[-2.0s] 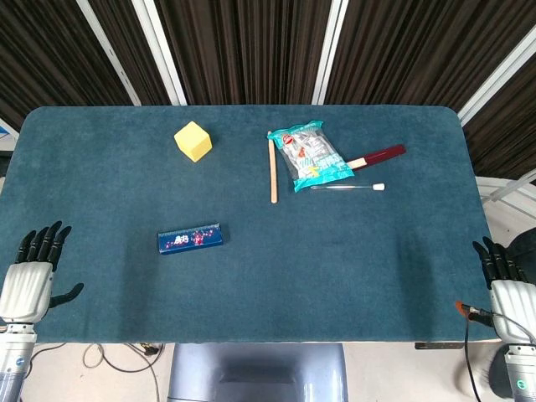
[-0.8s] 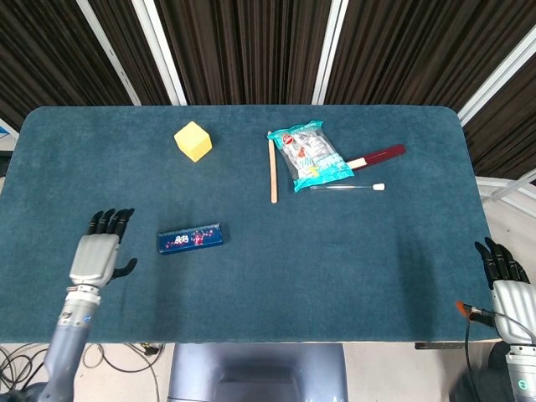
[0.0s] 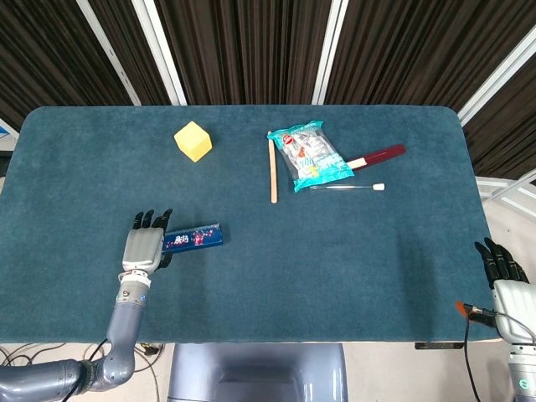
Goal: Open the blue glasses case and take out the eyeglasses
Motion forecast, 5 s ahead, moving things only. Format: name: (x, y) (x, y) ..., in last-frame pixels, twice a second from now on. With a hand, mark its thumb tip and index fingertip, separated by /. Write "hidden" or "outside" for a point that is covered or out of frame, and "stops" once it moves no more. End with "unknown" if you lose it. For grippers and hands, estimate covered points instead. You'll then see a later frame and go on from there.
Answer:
blue glasses case: (190, 239) (190, 239) (190, 239) (189, 237) (190, 236) (190, 231) (190, 227) (190, 227) (190, 227) (189, 227) (188, 233)
left robot hand: (170, 254)/(171, 210) (171, 254)/(172, 213) (170, 252)/(172, 213) (168, 248)/(171, 211) (168, 242)/(169, 206) (151, 221)/(148, 186) (144, 219)/(144, 181) (145, 245)/(153, 210) (147, 265)/(158, 235) (152, 267)/(163, 238) (163, 274)/(175, 246)

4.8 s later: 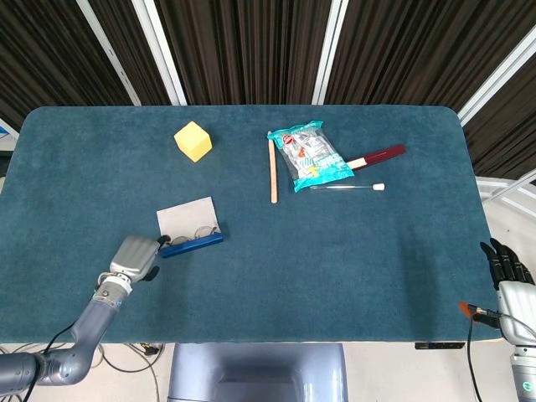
blue glasses case: (189, 227) (186, 246) (186, 262) (192, 267) (191, 268) (192, 272) stops
wire-frame eyeglasses: (193, 238) (194, 248) (197, 256) (202, 258) (201, 258) (197, 259) (193, 260) stops
left robot hand: (157, 268)/(168, 240) (173, 286)/(187, 260) (190, 296)/(206, 268) (204, 273)/(218, 236) (191, 260)/(203, 225) (174, 263)/(183, 233) (157, 270)/(163, 242) (169, 260)/(174, 238) (179, 257)/(182, 240) (186, 257)/(187, 245) (188, 256)/(189, 246)

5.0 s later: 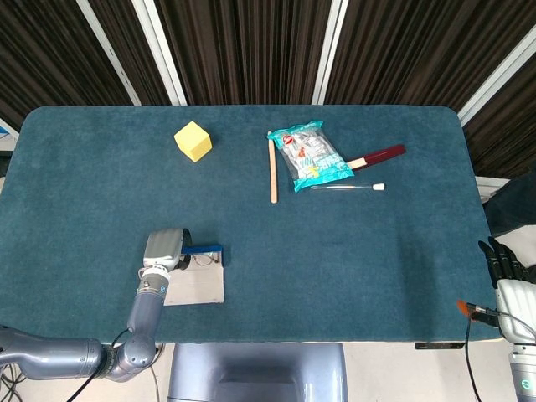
blue glasses case: (192, 275) (192, 275) (186, 265) (178, 254) (161, 248) (155, 250) (155, 247) stops
wire-frame eyeglasses: (192, 260) (192, 261) (186, 250) (178, 240) (161, 242) (152, 277) stops
left robot hand: (188, 256)/(189, 246) (188, 257)/(189, 248) (182, 246)/(183, 237) (173, 235)/(175, 225) (156, 231)/(158, 221) (150, 232)/(153, 221) (150, 234)/(150, 219) (145, 253)/(146, 241) (147, 272)/(148, 263) (150, 275)/(151, 268) (150, 276)/(151, 270)

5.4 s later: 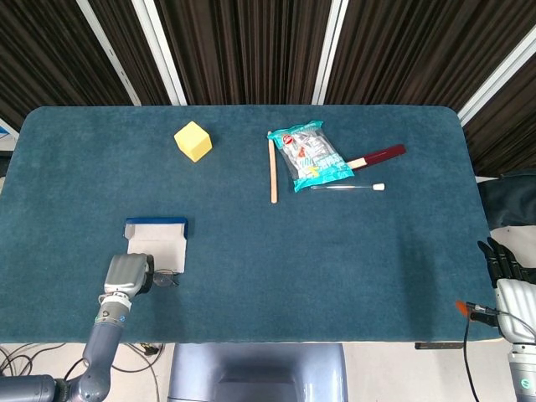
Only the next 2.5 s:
wire-frame eyeglasses: (152, 278) (168, 269) (199, 263) (224, 262) stops
left robot hand: (151, 276)/(152, 271) (166, 269)/(168, 264) (197, 262)/(199, 257) (220, 264)/(222, 251) (205, 266)/(208, 237) (143, 265)/(143, 222)

